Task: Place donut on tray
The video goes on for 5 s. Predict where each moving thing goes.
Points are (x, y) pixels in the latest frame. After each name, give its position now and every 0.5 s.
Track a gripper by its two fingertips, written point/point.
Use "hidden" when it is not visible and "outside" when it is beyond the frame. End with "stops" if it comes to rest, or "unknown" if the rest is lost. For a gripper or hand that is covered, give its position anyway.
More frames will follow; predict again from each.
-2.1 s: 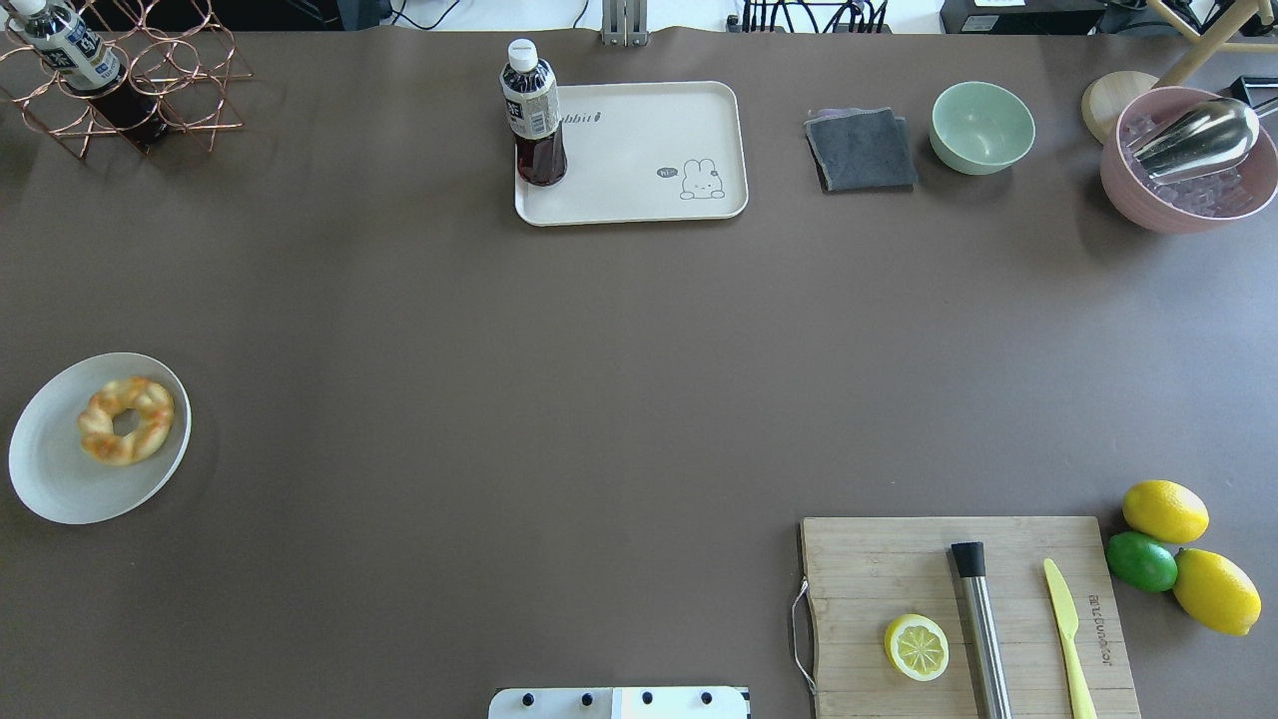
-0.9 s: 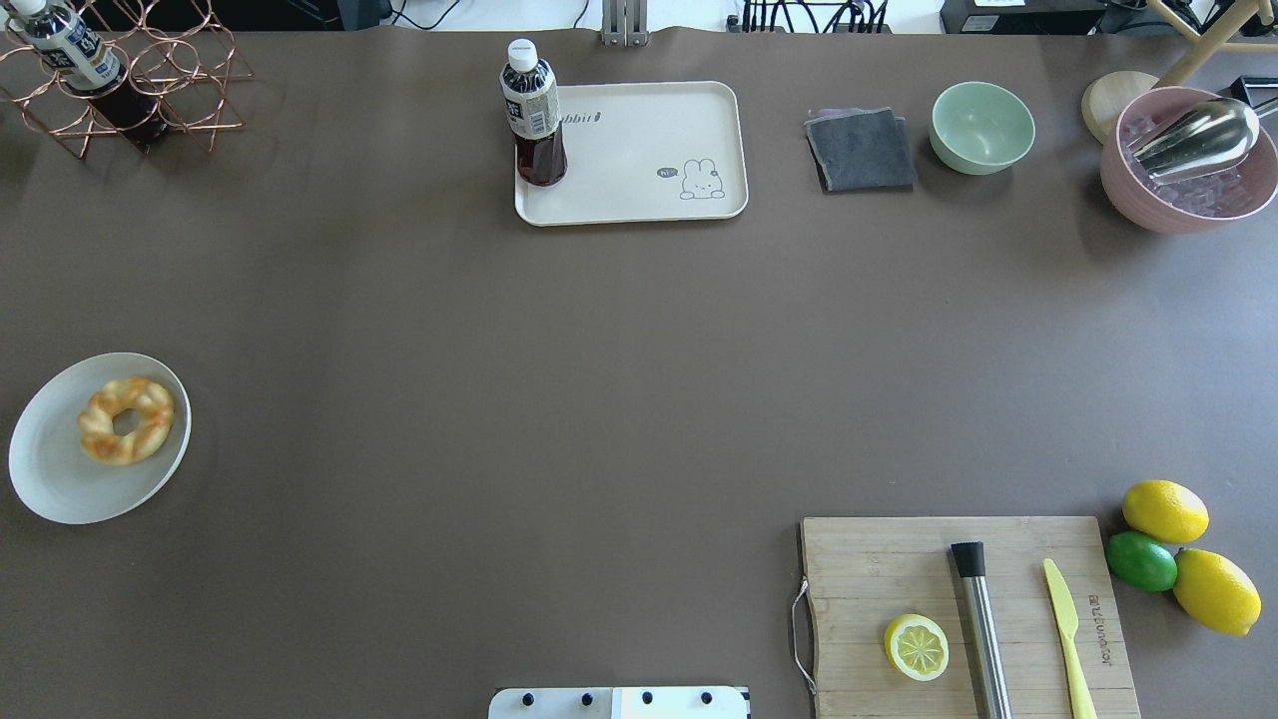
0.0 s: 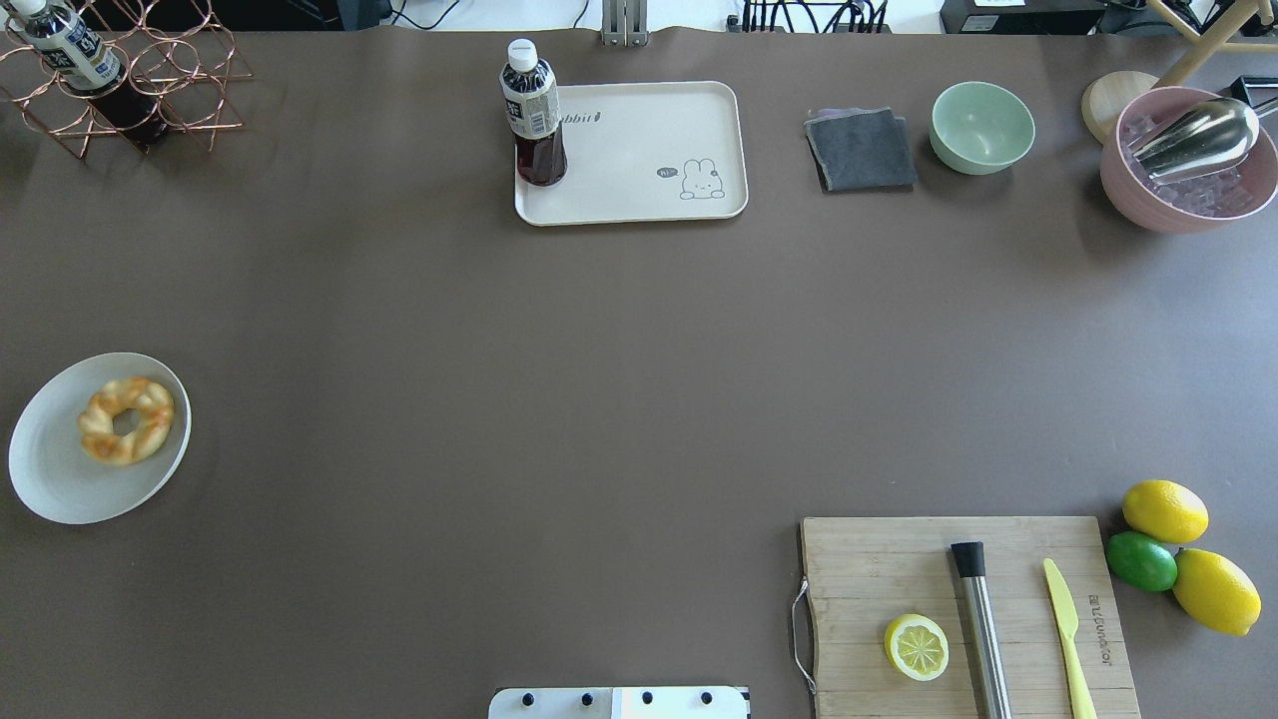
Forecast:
robot's left gripper: outside outside outside outside outside outside outside outside outside/(22, 389) (1, 395)/(56, 402) (21, 394)/(62, 398)

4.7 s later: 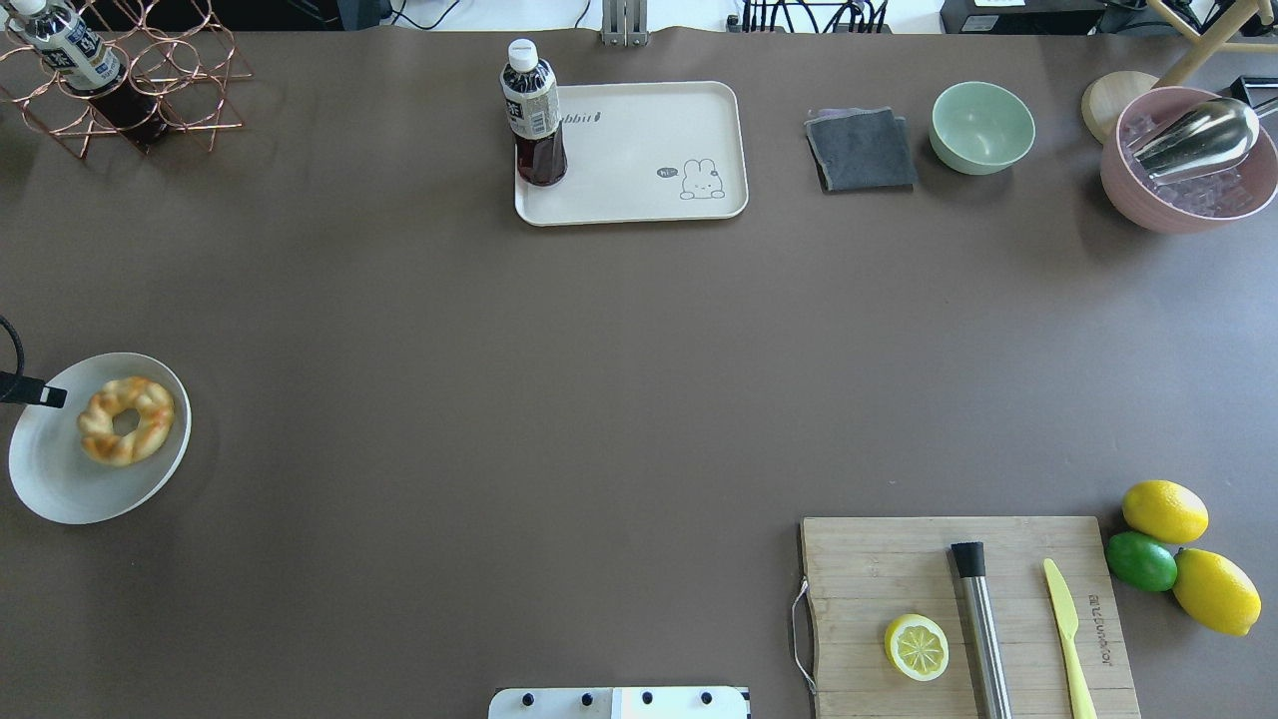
white round plate: (100, 437) (100, 437) (128, 418) (138, 405) (190, 335) (278, 245) (398, 229) (508, 259) (572, 277) (633, 298) (655, 310)
golden twisted donut: (126, 421) (126, 421) (149, 407) (160, 396) (211, 327) (297, 237) (412, 218) (517, 245) (577, 262) (634, 280) (655, 292)
robot's left gripper: (12, 394)/(60, 400) (38, 396)/(67, 400) (61, 401)/(65, 402) (72, 396)/(74, 396) (105, 337)/(107, 336) (181, 249)/(184, 248) (312, 241)/(315, 240) (433, 285)/(436, 284) (505, 313)/(507, 311) (548, 331)/(551, 329) (567, 346)/(570, 345)
robot's right gripper: outside outside outside outside outside (1243, 228)/outside (1094, 214)/(1159, 230) (936, 195)/(1005, 221) (793, 235)/(865, 268) (705, 285)/(782, 318) (694, 309)/(770, 339)

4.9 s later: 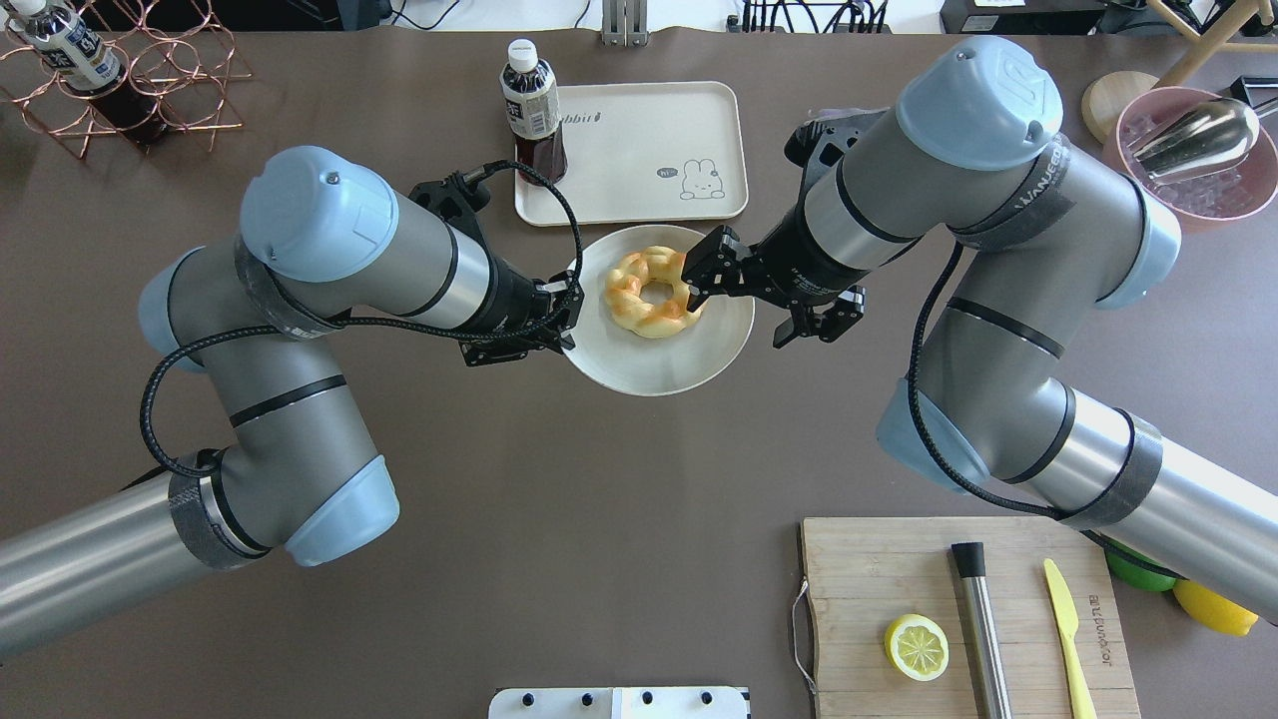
white round plate: (655, 310) (653, 310) (652, 311) (652, 313) (652, 316) (650, 318) (649, 318) (648, 313) (647, 302) (651, 301) (661, 272)
golden twisted donut: (655, 292) (654, 292) (653, 292) (651, 293) (648, 294) (646, 297) (646, 297) (646, 290) (643, 277) (649, 275) (660, 247)
robot's left gripper: (565, 344)/(568, 342) (567, 349)/(570, 347) (566, 349)/(569, 348) (561, 350)/(564, 349) (561, 349)/(564, 347) (556, 351)/(559, 350) (557, 351)/(560, 349) (559, 350)/(562, 348) (542, 355)/(577, 336) (512, 345)/(584, 301) (440, 286)/(510, 236)
robot's right gripper: (693, 306)/(771, 338) (703, 314)/(763, 339) (728, 326)/(738, 329) (730, 324)/(741, 328) (708, 310)/(767, 334) (709, 308)/(770, 333) (722, 316)/(752, 329) (736, 319)/(739, 321) stops

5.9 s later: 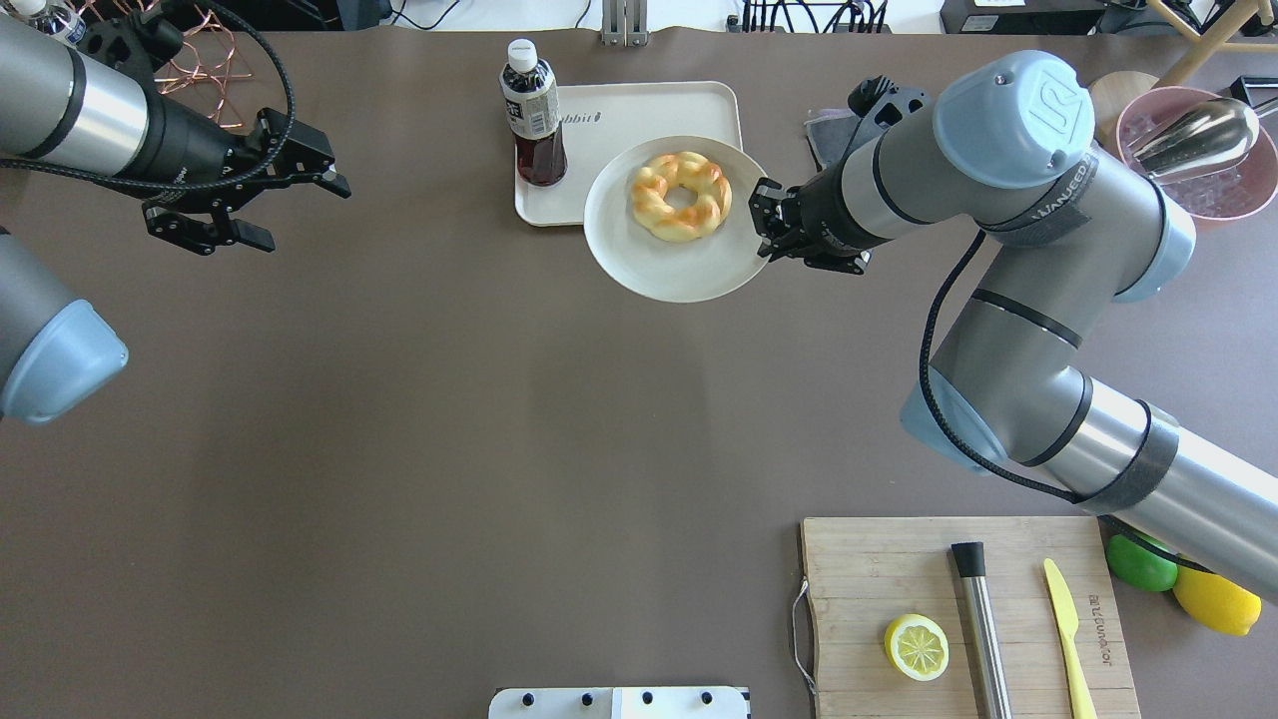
white round plate: (679, 218) (694, 117) (665, 108) (653, 130) stops
golden twisted donut: (681, 196) (698, 101) (670, 94) (659, 116) stops
robot's left gripper: (242, 230)/(311, 180) (225, 216)/(295, 168) (214, 203)/(284, 159) (209, 197)/(279, 155) (205, 194)/(276, 151) (190, 188)/(259, 143) (172, 181)/(242, 137) (79, 164)/(154, 136) outside outside outside
robot's right gripper: (798, 203)/(801, 205) (750, 151)/(753, 153) (711, 150)/(713, 152) (705, 159)/(710, 164) (708, 127)/(745, 160) (838, 130)/(902, 169) (1016, 196)/(1103, 202) (1258, 220)/outside outside outside outside

